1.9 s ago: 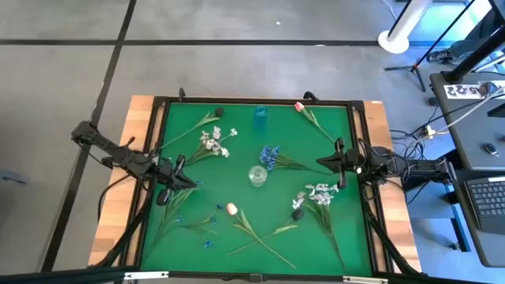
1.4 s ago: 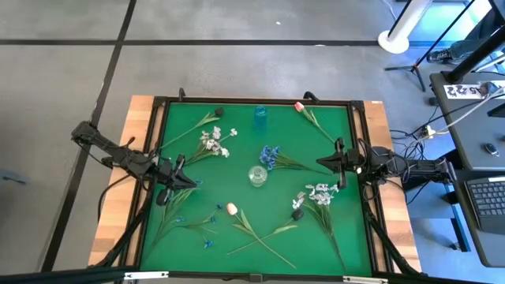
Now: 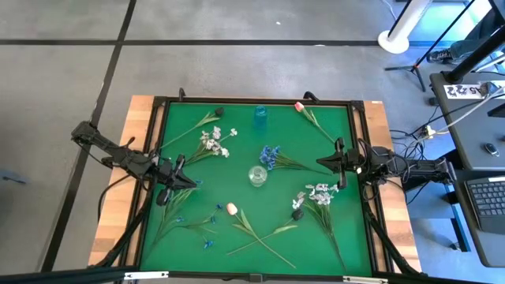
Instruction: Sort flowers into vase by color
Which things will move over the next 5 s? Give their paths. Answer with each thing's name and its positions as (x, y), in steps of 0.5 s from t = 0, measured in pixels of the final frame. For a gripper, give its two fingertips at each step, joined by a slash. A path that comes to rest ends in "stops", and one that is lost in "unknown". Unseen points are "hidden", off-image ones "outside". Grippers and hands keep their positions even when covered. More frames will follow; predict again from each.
robot's right gripper: (316, 162)/(316, 162) (316, 162)/(316, 162) (316, 162)/(316, 162) (316, 162)/(316, 162) (319, 158)/(319, 157) (323, 147)/(323, 147) (312, 152)/(312, 152) (303, 162)/(303, 157) (301, 166)/(303, 158) (299, 171)/(302, 163) (300, 170)/(301, 167)

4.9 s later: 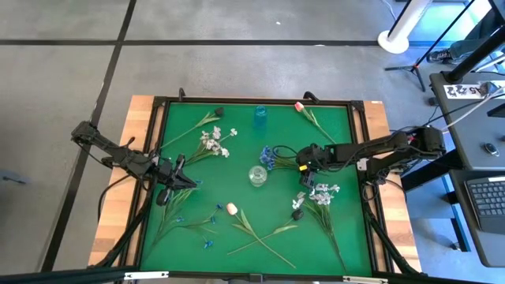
compact blue flower bunch: (281, 160) (279, 146) (271, 143) (260, 151) (252, 147) (247, 152) (238, 161) stops
robot's left gripper: (196, 186)/(195, 187) (196, 186)/(195, 187) (196, 186)/(195, 187) (196, 186)/(195, 187) (196, 186)/(195, 187) (196, 186)/(195, 187) (196, 186)/(195, 187) (196, 186)/(195, 187) (196, 186)/(195, 187) (196, 184)/(196, 185) (194, 169)/(194, 170)
robot's right gripper: (300, 172)/(302, 167) (296, 155)/(296, 154) (278, 153)/(278, 152) (260, 163)/(260, 162) (252, 160)/(252, 159) (250, 163)/(250, 162) (249, 170)/(249, 162) (259, 170)/(259, 159) (278, 179)/(277, 168) (286, 197)/(284, 185) (286, 196)/(285, 184)

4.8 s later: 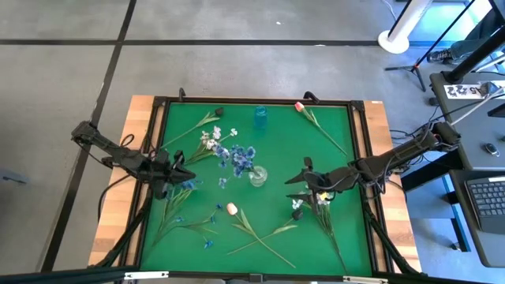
branching blue flower spray: (181, 215) (181, 215) (181, 215) (181, 215) (181, 215) (182, 212) (185, 211) (189, 211) (180, 193) (240, 159) (260, 155)
robot's left gripper: (195, 176)/(195, 177) (192, 157)/(192, 158) (172, 192)/(172, 193) (163, 211)/(168, 218) (159, 222)/(166, 228) (161, 217)/(166, 220) (175, 218)/(175, 218) (187, 215)/(187, 215) (201, 187)/(201, 187) (253, 163)/(253, 163) (270, 161)/(270, 161)
robot's right gripper: (286, 196)/(285, 184) (286, 196)/(285, 184) (286, 196)/(285, 184) (287, 196)/(285, 184) (287, 196)/(285, 184) (286, 196)/(285, 184) (287, 195)/(286, 183) (291, 194)/(289, 182) (296, 193)/(292, 179) (289, 180)/(287, 166) (265, 178)/(262, 164)

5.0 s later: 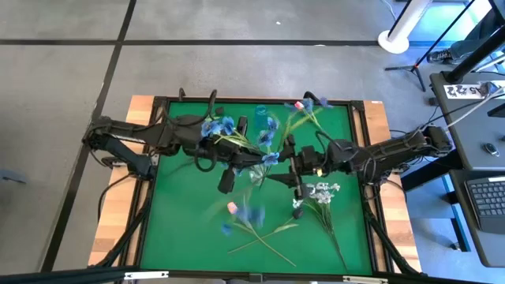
branching blue flower spray: (260, 155) (260, 156) (266, 153) (272, 148) (275, 141) (264, 147) (249, 151) (240, 154) (239, 158) stops
robot's left gripper: (270, 161)/(270, 161) (269, 161)/(269, 161) (267, 157)/(267, 158) (225, 143)/(227, 154) (207, 148)/(210, 156) (205, 155)/(206, 161) (206, 156)/(207, 161) (206, 156)/(207, 161) (206, 156)/(207, 161) (205, 154)/(206, 158) (197, 145)/(198, 149)
robot's right gripper: (265, 178)/(262, 164) (261, 181)/(258, 170) (262, 175)/(261, 174) (279, 158)/(279, 157) (281, 155)/(281, 155) (269, 164)/(269, 163) (258, 163)/(258, 163) (258, 167)/(258, 166) (259, 172)/(259, 170) (263, 176)/(264, 166) (278, 174)/(278, 163)

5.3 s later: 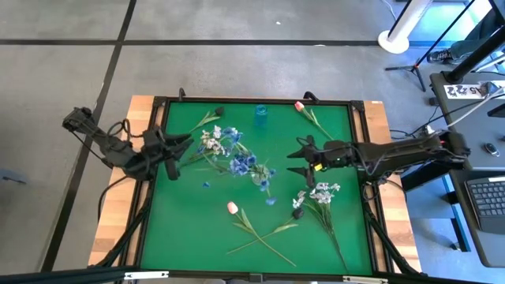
white flower bunch: (208, 147) (208, 147) (208, 147) (208, 147) (208, 146) (202, 139) (201, 126) (210, 98) (238, 80) (270, 73) (272, 66)
robot's left gripper: (191, 135)/(193, 140) (191, 143)/(194, 147) (192, 153)/(195, 157) (188, 156)/(194, 163) (187, 157)/(193, 163) (185, 160)/(185, 160) (185, 145)/(185, 145) (188, 120)/(188, 120) (221, 113)/(221, 113) (252, 99)/(252, 99) (255, 97)/(255, 97)
robot's right gripper: (287, 168)/(288, 157) (298, 158)/(301, 148) (297, 157)/(300, 147) (297, 158)/(301, 147) (297, 158)/(301, 148) (297, 160)/(300, 150) (297, 160)/(300, 150) (293, 158)/(295, 148) (300, 141)/(300, 128) (277, 119)/(277, 106) (256, 101)/(255, 89)

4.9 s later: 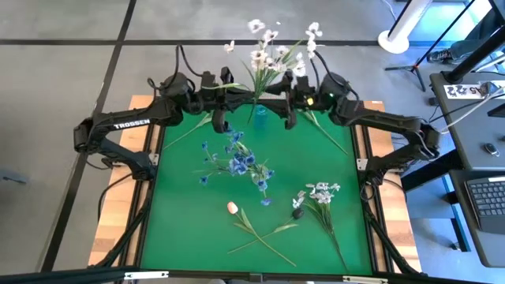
white flower bunch: (270, 66) (282, 64) (275, 58) (280, 62) (290, 67) (301, 69) (308, 62) (294, 70) (290, 75) (281, 83) (273, 92)
robot's left gripper: (253, 96)/(253, 96) (258, 95)/(258, 95) (248, 84)/(248, 84) (258, 90)/(258, 90) (258, 92)/(258, 92) (241, 86)/(242, 92) (215, 86)/(219, 95) (220, 97)/(224, 105) stops
robot's right gripper: (260, 102)/(259, 89) (252, 106)/(251, 97) (260, 102)/(257, 93) (257, 100)/(254, 90) (255, 98)/(255, 97) (267, 95)/(267, 94) (284, 78)/(284, 78) (272, 90)/(272, 90) (270, 93)/(270, 93) (265, 103)/(265, 103) (268, 105)/(270, 93)

